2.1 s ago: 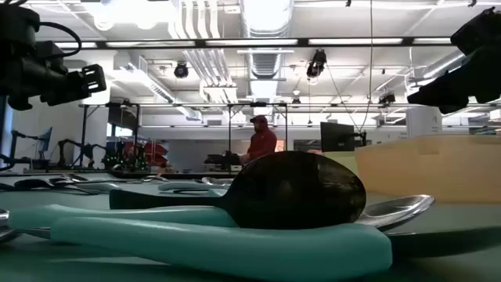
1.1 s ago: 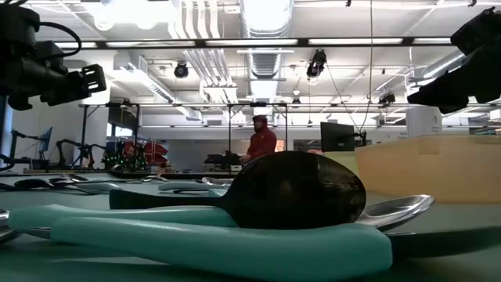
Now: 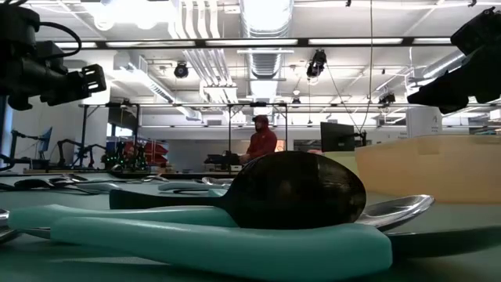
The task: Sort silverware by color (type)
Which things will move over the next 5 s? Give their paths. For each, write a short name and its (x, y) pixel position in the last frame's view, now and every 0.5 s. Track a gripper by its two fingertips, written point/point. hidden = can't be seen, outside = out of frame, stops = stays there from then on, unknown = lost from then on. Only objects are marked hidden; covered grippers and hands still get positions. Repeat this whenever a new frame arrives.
robot's right gripper: (421, 109)/(410, 113) (415, 102)/(409, 113) (405, 93)/(405, 111) (388, 94)/(392, 114) (354, 69)/(360, 87) (316, 78)/(327, 96) (271, 90)/(285, 108) (265, 141)/(282, 149) (280, 181)/(295, 179) (282, 199)/(296, 194) (279, 197)/(290, 193)

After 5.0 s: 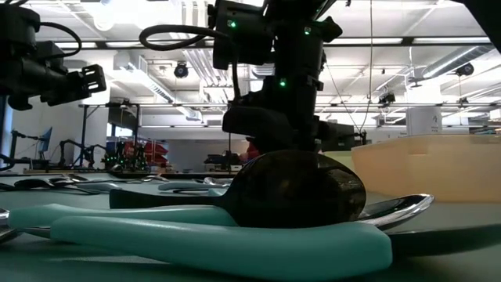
fork with gray-blue handle: (246, 184) (247, 183) (254, 132) (299, 123) (366, 121) (438, 121) (450, 137) hidden hidden hidden hidden
utensil with light blue handle: (202, 186) (202, 186) (181, 162) (165, 183) (162, 187) stops
robot's left gripper: (83, 96)/(90, 95) (83, 96)/(90, 95) (83, 96)/(90, 95) (83, 96)/(90, 95) (83, 96)/(90, 95) (83, 96)/(90, 95) (86, 96)/(93, 94) (91, 97)/(96, 93) (105, 97)/(109, 92) (141, 107)/(142, 99) (143, 129)/(146, 122)
robot's right gripper: (279, 197)/(290, 193) (280, 185)/(282, 184) (283, 126)/(285, 126) (333, 114)/(333, 114) (395, 95)/(397, 94) (450, 119)/(453, 118) (454, 137)/(457, 136) (443, 137)/(451, 134) (444, 138)/(452, 134) (410, 137)/(418, 136) (401, 136)/(409, 136)

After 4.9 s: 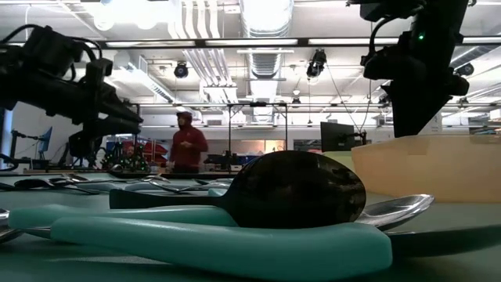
spoon with gray-blue handle: (214, 184) (214, 184) (214, 184) (214, 184) (214, 184) (214, 184) (214, 184) (241, 164) (273, 140) (293, 100) (298, 97)
robot's left gripper: (140, 132)/(142, 125) (160, 126)/(164, 124) (204, 147)/(210, 145) (223, 169)/(229, 168) (216, 173)/(222, 172) (207, 179)/(217, 178) (204, 195)/(210, 196) (220, 176)/(220, 176) (272, 140)/(272, 140) (291, 102)/(291, 102) (298, 97)/(298, 97)
robot's right gripper: (401, 136)/(409, 136) (394, 136)/(400, 135) (383, 138)/(388, 136) (384, 141)/(388, 138) (384, 142)/(389, 139) (384, 142)/(389, 139) (367, 114)/(372, 113) (357, 103)/(362, 102) (349, 121)/(358, 122) (317, 88)/(324, 97) (307, 91)/(314, 100)

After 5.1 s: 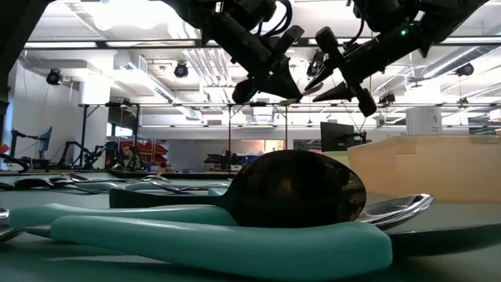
utensil with light blue handle: (162, 187) (162, 187) (162, 187) (162, 187) (162, 187) (162, 187) (160, 187) (150, 185) stops
spoon with gray-blue handle: (299, 96) (304, 94) (338, 100) (425, 110) (446, 140) hidden hidden hidden hidden hidden hidden
robot's left gripper: (299, 97)/(299, 97) (299, 98)/(299, 97) (291, 103)/(296, 96) (248, 127)/(252, 122) (139, 126)/(137, 124) (81, 150)/(79, 148) (67, 187)/(67, 188) (78, 191)/(78, 191) (69, 192)/(69, 193) (62, 198)/(61, 200) (74, 191)/(74, 191)
robot's right gripper: (306, 91)/(312, 100) (306, 91)/(307, 93) (326, 91)/(327, 92) (409, 102)/(410, 104) (428, 128)/(430, 132) (408, 120)/(410, 124) (363, 73)/(367, 78) (352, 62)/(356, 66) (351, 69)/(355, 73) stops

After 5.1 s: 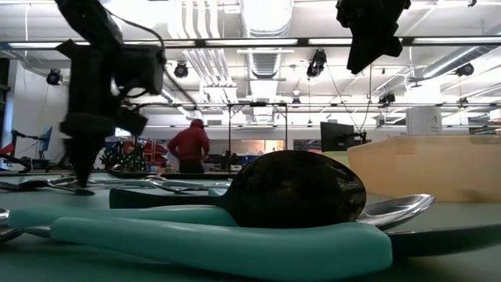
all-metal silver spoon: (58, 186) (130, 164) (188, 107) (244, 56) (268, 49) (272, 51) (279, 57) (309, 80) (354, 118) hidden hidden
robot's left gripper: (85, 187)/(85, 187) (152, 154)/(152, 154) (215, 68)/(215, 68) (240, 41)/(240, 41) (268, 38)/(268, 38) (269, 35)/(269, 35) (268, 38)/(268, 38) (263, 39)/(265, 36) (257, 41)/(259, 37) (241, 34)/(244, 31) (162, 85)/(163, 82)
robot's right gripper: (351, 70)/(355, 73) (350, 69)/(354, 73) (321, 58)/(325, 63) (284, 26)/(288, 36) (276, 36)/(283, 52) (263, 51)/(270, 64) (267, 54)/(267, 55) (311, 79)/(311, 79) (356, 115)/(356, 115) (391, 141)/(392, 141) (381, 137)/(384, 135)

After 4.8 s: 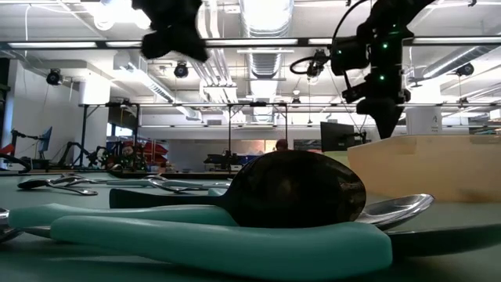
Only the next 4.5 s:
all-metal silver spoon: (56, 187) (56, 187) (56, 187) (56, 187) (56, 187) (54, 188) (45, 189) (114, 171) (191, 151) (232, 128)
robot's left gripper: (203, 63)/(205, 61) (125, 122)/(124, 121) (102, 155)/(99, 155) (79, 181)/(74, 182) (74, 187)/(69, 188) (65, 207)/(51, 210) (63, 207)/(62, 207) (121, 177)/(121, 177) (214, 137)/(214, 137) (246, 104)/(246, 104)
robot's right gripper: (385, 139)/(387, 138) (373, 132)/(377, 129) (371, 132)/(375, 129) (369, 132)/(374, 129) (368, 131)/(373, 129) (367, 131)/(372, 129) (366, 131)/(371, 129) (356, 124)/(363, 123) (303, 97)/(309, 105) (269, 62)/(274, 75)

